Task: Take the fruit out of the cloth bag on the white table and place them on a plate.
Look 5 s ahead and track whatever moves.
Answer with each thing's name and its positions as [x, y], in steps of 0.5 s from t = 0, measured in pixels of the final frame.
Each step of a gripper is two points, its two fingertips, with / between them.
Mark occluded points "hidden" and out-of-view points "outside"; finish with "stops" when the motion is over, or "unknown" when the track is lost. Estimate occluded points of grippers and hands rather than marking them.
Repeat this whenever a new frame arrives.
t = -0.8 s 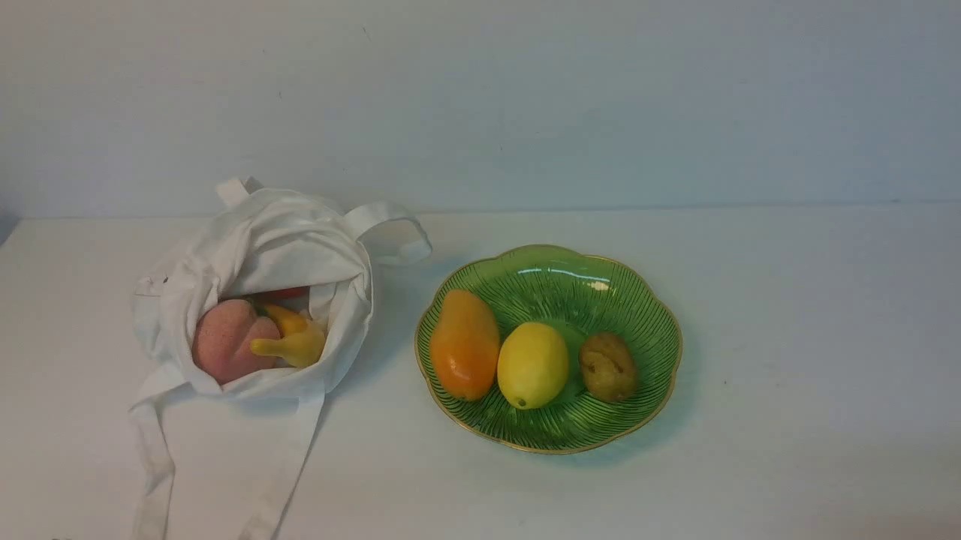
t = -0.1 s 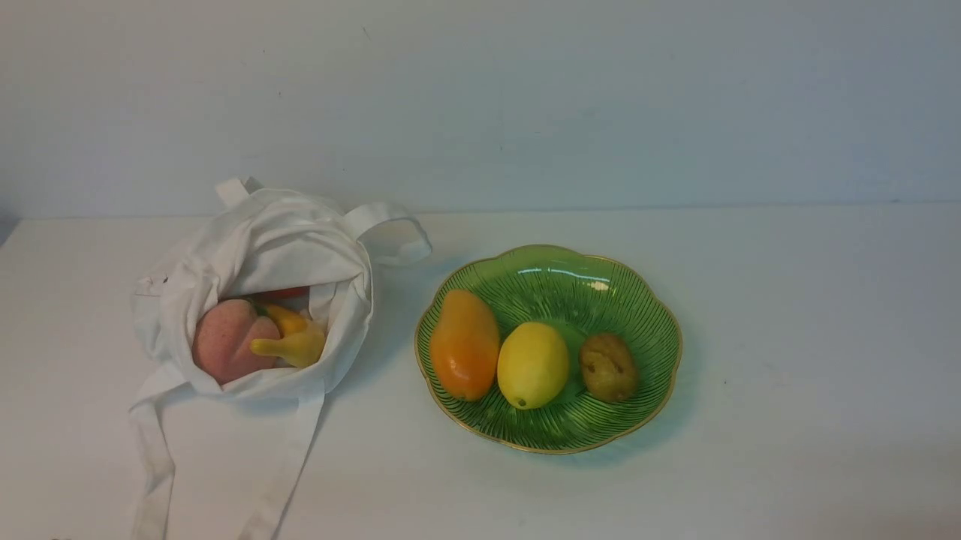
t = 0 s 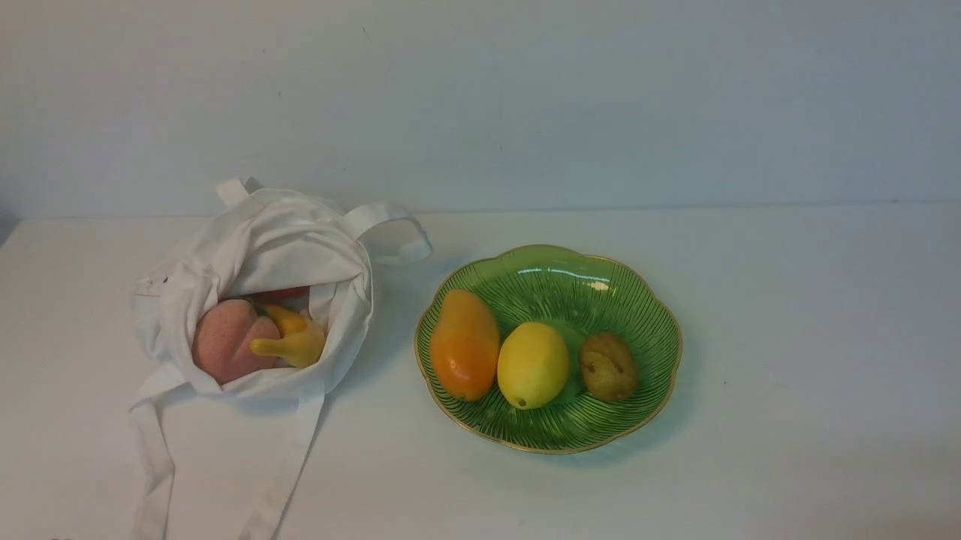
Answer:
yellow banana: [290, 330] [290, 330] [290, 330] [290, 330] [290, 330] [289, 330] [288, 330] [287, 330] [268, 294] [284, 259] [313, 241]
white cloth bag: [255, 297] [255, 297] [255, 297] [255, 297] [255, 297] [255, 297] [254, 297] [252, 297] [243, 292] [267, 279] [293, 268]
pink peach: [236, 341] [236, 341] [236, 341] [236, 341] [236, 341] [235, 341] [233, 341] [232, 342] [226, 335] [284, 320] [345, 310]
red fruit: [282, 285] [282, 285] [282, 285] [282, 285] [282, 285] hidden hidden hidden hidden hidden [305, 266]
robot's left gripper: outside outside outside [69, 270]/[69, 270] [241, 318]/[241, 318] [274, 328]/[274, 328] [282, 318]/[299, 342] [269, 341]/[288, 371] [253, 322]/[264, 340] [252, 208]/[269, 225] [303, 257]/[322, 270]

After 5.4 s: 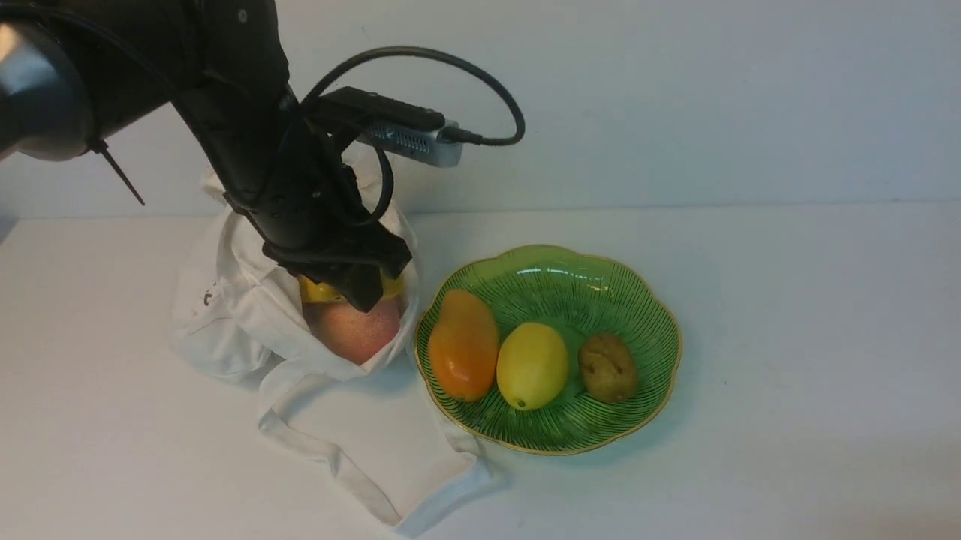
yellow banana: [344, 274] [430, 281] [533, 302] [595, 313] stops
brown kiwi: [608, 366] [610, 371] [614, 379] stops
robot's left gripper: [346, 291]/[366, 301] [455, 251]/[475, 262] [574, 310]/[597, 320] [535, 249]/[599, 282] [345, 59]/[345, 59] [184, 242]/[184, 242] outside [7, 475]/[7, 475] outside stops

